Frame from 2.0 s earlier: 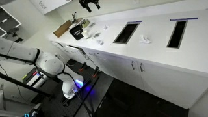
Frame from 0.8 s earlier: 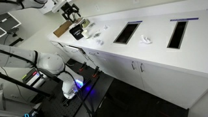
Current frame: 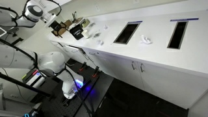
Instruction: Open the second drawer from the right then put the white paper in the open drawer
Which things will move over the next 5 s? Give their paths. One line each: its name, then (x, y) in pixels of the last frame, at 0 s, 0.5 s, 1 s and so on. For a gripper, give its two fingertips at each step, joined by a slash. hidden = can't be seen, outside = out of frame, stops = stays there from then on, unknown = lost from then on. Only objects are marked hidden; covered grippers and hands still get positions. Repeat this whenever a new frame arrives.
gripper: (68, 31)/(63, 37) (69, 31)/(63, 37) (65, 38)/(61, 44) (65, 45)/(62, 51) (66, 51)/(63, 56) (66, 52)/(64, 57) (66, 54)/(64, 59) (67, 54)/(67, 59) (69, 52)/(71, 57) (70, 51)/(72, 57) (72, 52)/(74, 57)

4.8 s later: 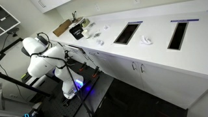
white drawer with wooden interior: (76, 51) (76, 51) (76, 51) (76, 51) (76, 51) (76, 51) (75, 51) (74, 52) (73, 53) stops
gripper: (71, 51)/(73, 56) (71, 52)/(74, 56) (70, 51)/(73, 55) (72, 51)/(75, 55) (73, 50)/(76, 54) (74, 51)/(75, 52) (74, 51)/(75, 52) (72, 54)/(72, 55) (69, 57)/(69, 58) (67, 59)/(67, 60) (66, 60)/(66, 61)

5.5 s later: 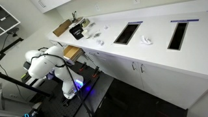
gripper: (63, 60)/(65, 62) (60, 60)/(63, 64) (59, 59)/(61, 64) (58, 59)/(59, 64) (52, 56)/(51, 60) (51, 52)/(49, 56) (51, 49)/(50, 53) (53, 46)/(52, 50) (54, 46)/(53, 50) (56, 44)/(57, 47) (59, 41)/(59, 44)

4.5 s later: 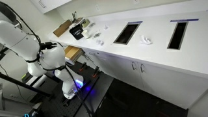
gripper: (56, 44)/(57, 47) (58, 42)/(58, 44) (66, 38)/(64, 40) (68, 35)/(67, 38) (82, 31)/(78, 35) (86, 33)/(80, 36) (88, 34)/(82, 37) (94, 36)/(87, 39) (97, 37)/(91, 40) (99, 38)/(93, 41) (99, 41)/(96, 42)

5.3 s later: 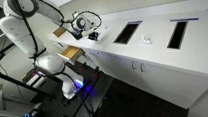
crumpled white paper: (98, 42) (89, 41) (80, 39) (71, 40) (68, 42) (69, 45) (70, 47) (72, 49) (74, 51) stops
gripper: (98, 41)/(97, 42) (95, 41)/(95, 41) (82, 39)/(82, 39) (67, 40)/(67, 40) (66, 42)/(66, 42) (68, 45)/(68, 45) (69, 47)/(69, 47) (69, 46)/(67, 48) (68, 45)/(64, 49) (64, 48)/(60, 51) (61, 49)/(57, 53)

